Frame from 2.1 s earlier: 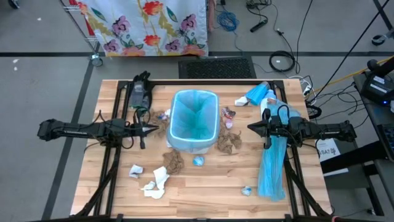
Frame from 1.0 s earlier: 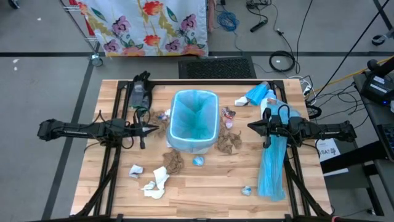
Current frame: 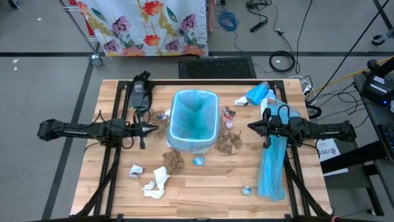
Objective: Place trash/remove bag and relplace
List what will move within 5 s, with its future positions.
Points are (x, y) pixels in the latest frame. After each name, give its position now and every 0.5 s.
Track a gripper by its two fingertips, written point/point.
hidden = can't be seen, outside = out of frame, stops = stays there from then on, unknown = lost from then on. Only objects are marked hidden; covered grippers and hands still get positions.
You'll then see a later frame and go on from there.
robot's left gripper: (160, 129)/(160, 130) (160, 129)/(160, 130) (160, 129)/(161, 130) (161, 130)/(161, 131) (160, 137)/(160, 137) (151, 121)/(152, 122) (141, 111)/(141, 112) (141, 115)/(142, 116) (147, 125)/(148, 125) (152, 119)/(155, 120) (155, 121)/(160, 122)

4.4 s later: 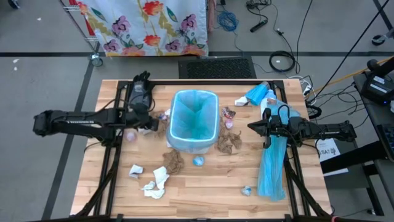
crumpled brown paper: (158, 123) hidden hidden hidden hidden hidden hidden (157, 116) (158, 102) (176, 96) (193, 107)
crumpled brown paper: (151, 120) hidden hidden hidden hidden hidden hidden hidden (141, 125) stops
small brown paper wad: (160, 131) hidden hidden hidden hidden hidden (156, 144) stops
robot's left gripper: (153, 120)/(156, 121) (155, 120)/(160, 121) (156, 127)/(158, 128) (159, 126)/(159, 126) (155, 123)/(158, 124) (155, 125)/(160, 128) (152, 132)/(152, 132) (150, 127)/(150, 127) (155, 103)/(155, 103) (177, 95)/(177, 95) (189, 102)/(191, 105)

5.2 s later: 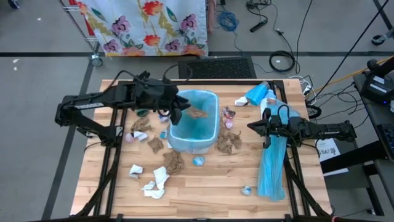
pink and blue wrapper: (164, 117) (164, 117) (164, 117) (164, 117) hidden hidden hidden hidden (156, 100) (170, 86) (195, 100)
robot's left gripper: (188, 100)/(190, 104) (148, 94)/(152, 97) (148, 108)/(152, 110) (158, 110)/(161, 112) (160, 117)/(164, 119) (163, 116)/(166, 118) (164, 115)/(164, 115) (160, 120)/(160, 120) (154, 102)/(154, 102) (175, 90)/(175, 90) (193, 98)/(194, 100)

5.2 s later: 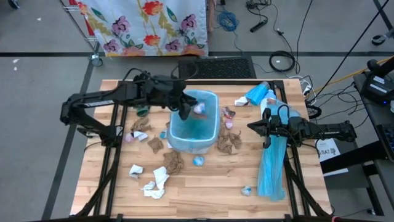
crumpled brown paper: (232, 140) (232, 140) (232, 140) (232, 140) (232, 140) (232, 140) (232, 140) (232, 140) (232, 140) (232, 138) (228, 128)
robot's left gripper: (196, 101)/(197, 103) (186, 99)/(187, 102) (158, 100)/(161, 103) (154, 118)/(156, 119) (160, 132)/(163, 133) (161, 133)/(163, 134) (161, 132)/(163, 134) (159, 132)/(161, 134) stops
robot's right gripper: (247, 125)/(247, 125) (247, 125)/(247, 125) (247, 125)/(247, 125) (247, 125)/(247, 125) (248, 124)/(248, 124) (247, 116)/(247, 116) (246, 123)/(246, 123) (239, 131)/(244, 129) (235, 138)/(241, 135) (235, 140)/(235, 139) (247, 126)/(247, 126)

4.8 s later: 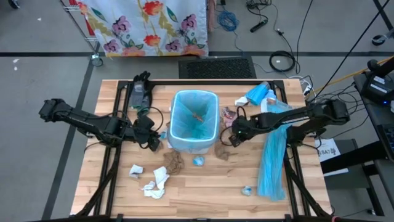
crumpled brown paper: (232, 134) (222, 118) (212, 103) (198, 108) (198, 118) (198, 118) (198, 118) (197, 118) stops
pink wrapper: (228, 123) (228, 123) (228, 123) (228, 123) (228, 123) (228, 123) (228, 123) hidden hidden (229, 115) (230, 98)
robot's right gripper: (239, 136)/(239, 136) (242, 108)/(242, 108) (211, 101)/(211, 101) (199, 105)/(201, 102) (208, 106)/(211, 100) (237, 92)/(241, 88) (234, 110)/(238, 108) (229, 122)/(233, 121) (227, 122)/(231, 121) (231, 122)/(231, 122) (238, 97)/(238, 97)

